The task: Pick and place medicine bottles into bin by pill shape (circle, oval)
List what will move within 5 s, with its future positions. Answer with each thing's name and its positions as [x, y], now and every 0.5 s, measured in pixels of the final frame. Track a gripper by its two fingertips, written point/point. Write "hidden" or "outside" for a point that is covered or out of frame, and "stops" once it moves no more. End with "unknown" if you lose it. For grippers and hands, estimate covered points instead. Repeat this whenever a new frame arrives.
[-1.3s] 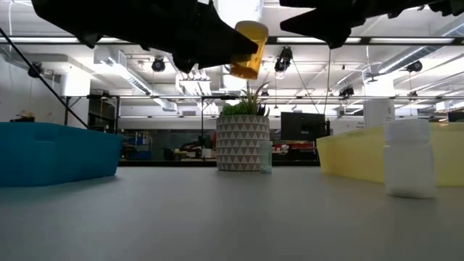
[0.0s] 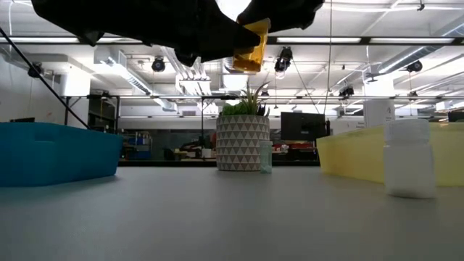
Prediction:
amber pill bottle: [251, 45] [275, 58] [300, 72] [324, 86] hidden hidden hidden hidden hidden hidden hidden
robot's left gripper: [249, 46]/[254, 40] [249, 48]/[254, 40] [245, 57]/[253, 47] [245, 57]/[253, 48] [245, 57]/[253, 48] [245, 57]/[253, 48] [245, 58]/[253, 48] [245, 58]/[253, 48] [235, 41]/[240, 31] [209, 18]/[210, 7] [202, 16]/[202, 5]
robot's right gripper: [238, 23]/[247, 36] [240, 28]/[246, 37] [258, 44]/[264, 51] [311, 72]/[317, 76] [357, 100]/[364, 106] [377, 136]/[386, 138] [377, 138]/[388, 140] [366, 112]/[377, 117] [344, 67]/[354, 79] [321, 42]/[329, 58] [281, 70]/[293, 79]

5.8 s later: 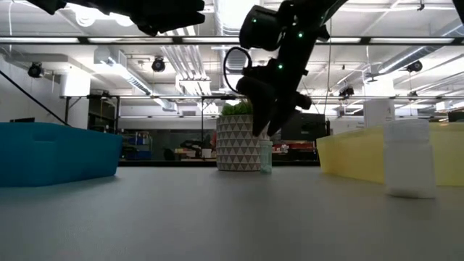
small clear bottle: [266, 157] [266, 157] [266, 157] [262, 149] [236, 122] [204, 83] [194, 58] [194, 57] [195, 54] [198, 39] [203, 20]
robot's left gripper: [202, 18]/[202, 7] [202, 19]/[202, 8] [202, 19]/[202, 8] [201, 23]/[201, 10] [188, 68]/[187, 59] [189, 86]/[186, 77] [197, 81]/[196, 71] [194, 85]/[192, 78] [195, 81]/[194, 78] [201, 55]/[200, 51] [206, 28]/[205, 22]
robot's right gripper: [253, 135]/[267, 135] [254, 143]/[267, 142] [256, 151]/[266, 149] [255, 143]/[261, 143] [227, 108]/[232, 111] [196, 64]/[202, 68] [189, 47]/[194, 53] [189, 47]/[195, 53] [188, 45]/[196, 53] outside/[218, 19] outside/[224, 1]

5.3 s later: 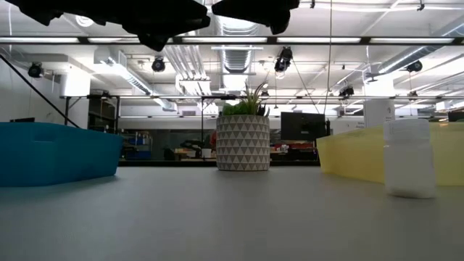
small clear bottle: [205, 9] hidden hidden [221, 20] [229, 39] [232, 45] [232, 45] [188, 55] [132, 68] hidden hidden
robot's left gripper: [207, 20]/[205, 14] [207, 20]/[205, 14] [207, 20]/[205, 12] [207, 23]/[203, 9] [213, 9]/outside [231, 28]/[231, 11] [232, 26]/[233, 16] [231, 27]/[232, 21] [164, 31]/[164, 26] [92, 84]/[91, 82] [73, 118]/[73, 119]
robot's right gripper: outside/[213, 10] outside/[192, 3] outside outside/[195, 5] [221, 45]/[224, 49] [220, 50]/[223, 54] [220, 49]/[223, 53] [218, 43]/[224, 51] [228, 28]/[236, 43] stops

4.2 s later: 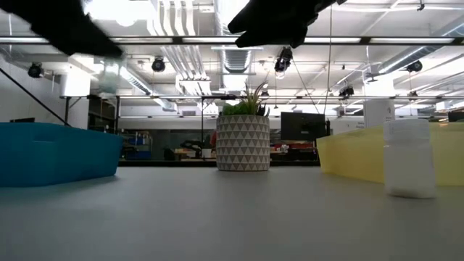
robot's left gripper: [127, 53]/[125, 49] [81, 97]/[81, 96] [71, 125]/[71, 126] [68, 130]/[68, 133] [84, 101]/[83, 100] [139, 1]/outside outside outside outside outside outside
robot's right gripper: [228, 30]/[235, 45] [227, 30]/[235, 44] [227, 30]/[235, 44] [227, 30]/[235, 44] [229, 33]/[236, 47] [273, 47]/[276, 68] [365, 9]/[368, 53] [408, 18]/[428, 54] [386, 20]/[422, 60] [393, 71]/[432, 88] [391, 104]/[428, 114]

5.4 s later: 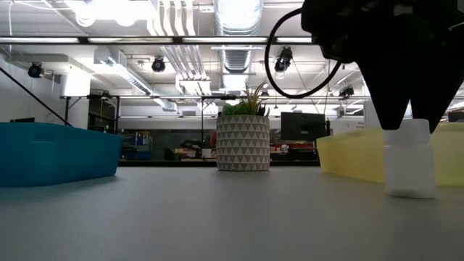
white pill bottle: [410, 159] [407, 158] [376, 80] [371, 55] [384, 66] [392, 72] hidden hidden hidden hidden hidden
robot's right gripper: [390, 133]/[426, 138] [394, 137]/[418, 140] [394, 110]/[408, 120] outside [378, 56]/[388, 63] [347, 26]/[354, 40] outside outside [387, 88]/[397, 91] [385, 112]/[395, 114] [386, 143]/[395, 143]

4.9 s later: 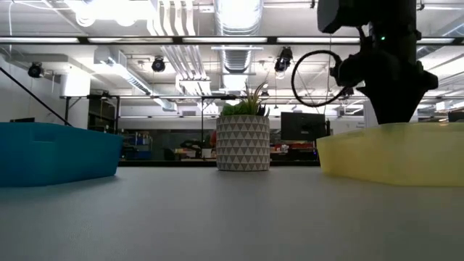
robot's right gripper: [385, 138]/[394, 139] [385, 143]/[395, 142] [379, 119]/[393, 123] [375, 54]/[395, 72] outside outside outside outside outside outside outside

